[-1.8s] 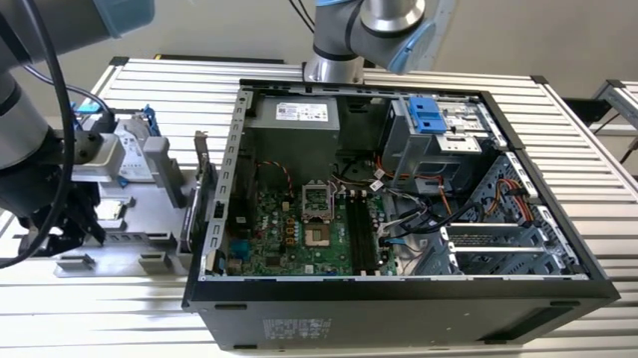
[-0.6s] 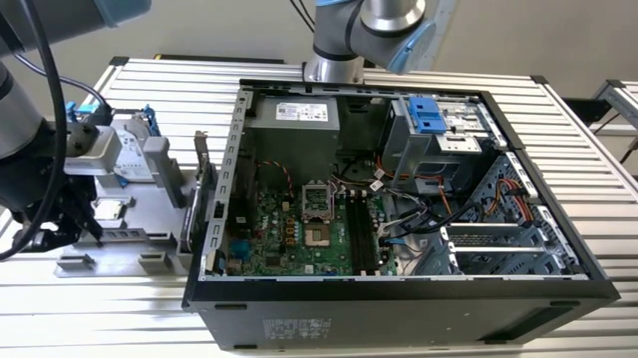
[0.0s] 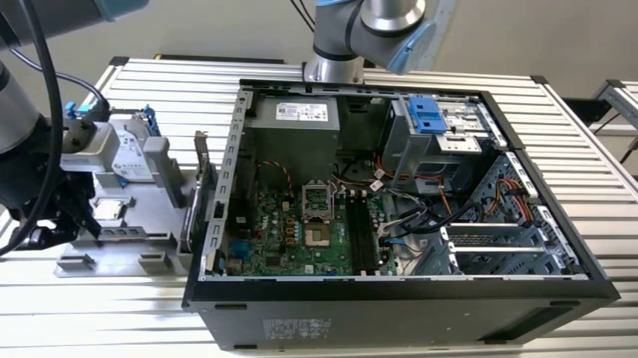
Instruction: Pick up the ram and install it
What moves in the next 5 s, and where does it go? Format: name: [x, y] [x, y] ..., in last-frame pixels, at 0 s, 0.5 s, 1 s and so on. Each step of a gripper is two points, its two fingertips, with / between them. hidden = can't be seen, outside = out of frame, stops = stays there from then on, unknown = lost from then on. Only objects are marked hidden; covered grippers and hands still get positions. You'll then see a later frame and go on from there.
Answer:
RAM stick: [105, 234] [104, 232] [103, 231] [103, 230] [102, 229] [101, 228] [101, 226] [100, 225] [99, 223] stops
gripper: [92, 235]/[92, 235] [91, 234]/[91, 234] [91, 233]/[91, 233] [90, 233]/[90, 233] [89, 231]/[89, 231] [88, 230]/[88, 230] [87, 229]/[87, 229] [86, 228]/[86, 228] [84, 226]/[84, 226] [82, 224]/[82, 224] [81, 222]/[81, 222]

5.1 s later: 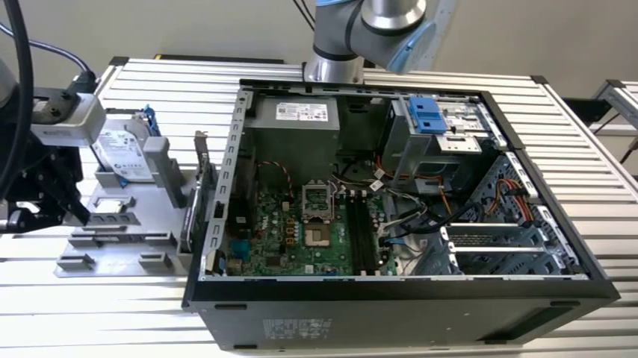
RAM stick: [96, 219] [94, 217] [93, 215] [91, 213] [91, 212] [89, 210] [88, 208] [86, 206] [84, 204] [82, 201] [80, 199]
gripper: [80, 222]/[80, 222] [79, 220]/[79, 220] [78, 219]/[78, 219] [76, 217]/[76, 217] [74, 215]/[74, 215] [73, 213]/[73, 213] [71, 211]/[71, 211] [69, 209]/[69, 209] [67, 207]/[67, 207] [65, 204]/[65, 204] [63, 202]/[63, 202]

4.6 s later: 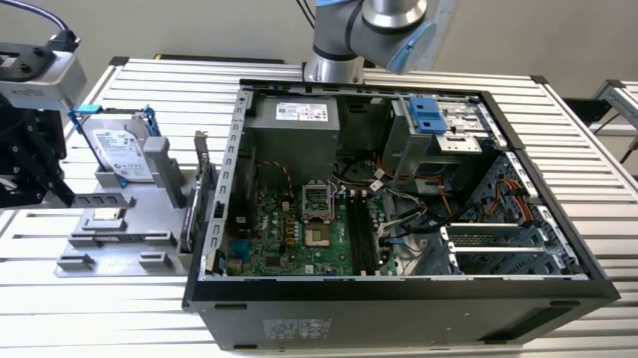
RAM stick: [82, 201] [80, 199] [78, 197] [76, 195] [74, 193] [73, 191] [71, 189] [69, 187] [68, 185] [66, 183] [64, 180]
gripper: [64, 203]/[64, 203] [62, 201]/[62, 201] [61, 200]/[61, 200] [59, 198]/[59, 198] [58, 196]/[58, 196] [57, 195]/[57, 195] [55, 193]/[55, 193] [52, 190]/[52, 190] [51, 188]/[51, 188] [48, 185]/[48, 185] [46, 183]/[46, 183]

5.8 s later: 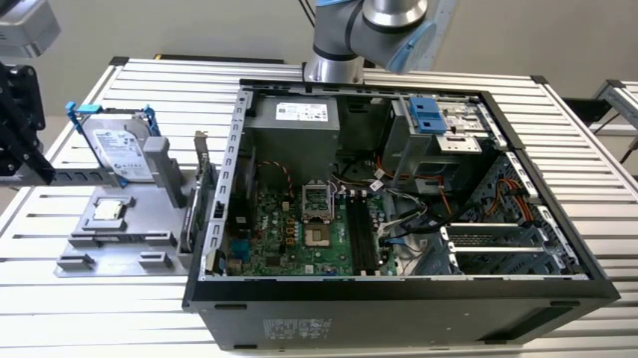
RAM stick: [61, 177] [59, 175] [57, 173] [57, 172] [60, 172] [64, 172] [72, 172] [80, 173] [88, 173] [95, 173] [104, 173]
gripper: [43, 180]/[43, 180] [41, 177]/[41, 177] [40, 176]/[40, 176] [39, 175]/[39, 175] [42, 175]/[42, 175] [49, 175]/[49, 175] [59, 175]/[59, 175] [68, 175]/[68, 175] [76, 175]/[76, 175] [84, 176]/[84, 176] [93, 176]/[93, 176]

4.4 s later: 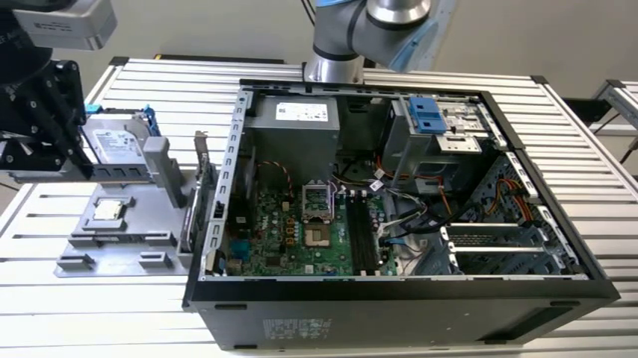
RAM stick: [94, 173] [102, 173] [110, 174] [119, 174] [127, 174] [136, 174] [144, 174] [153, 174] [162, 175] [170, 175] [176, 176]
gripper: [82, 176]/[82, 176] [91, 176]/[91, 176] [100, 176]/[100, 176] [110, 176]/[110, 176] [119, 176]/[119, 176] [128, 176]/[128, 176] [137, 176]/[137, 176] [145, 177]/[145, 177] [155, 178]/[155, 178] [165, 178]/[165, 178] [174, 179]/[174, 179]

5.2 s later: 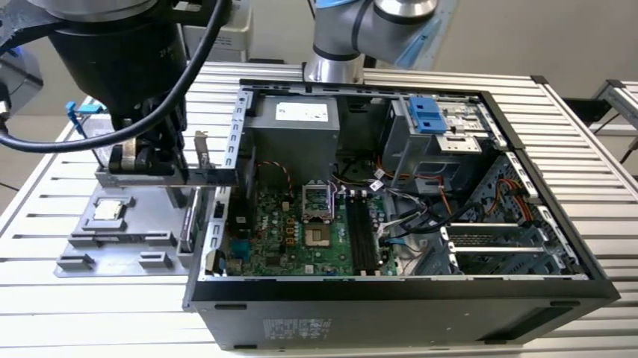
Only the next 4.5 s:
RAM stick: [180, 177] [190, 178] [200, 178] [214, 180] [224, 180] [234, 180] [241, 180] [249, 180] [260, 179] [267, 179]
gripper: [178, 179]/[178, 179] [189, 180]/[189, 180] [201, 181]/[201, 181] [213, 181]/[213, 181] [224, 182]/[224, 182] [234, 182]/[234, 182] [241, 182]/[241, 182] [250, 182]/[250, 182] [260, 181]/[260, 181] [269, 180]/[269, 180]

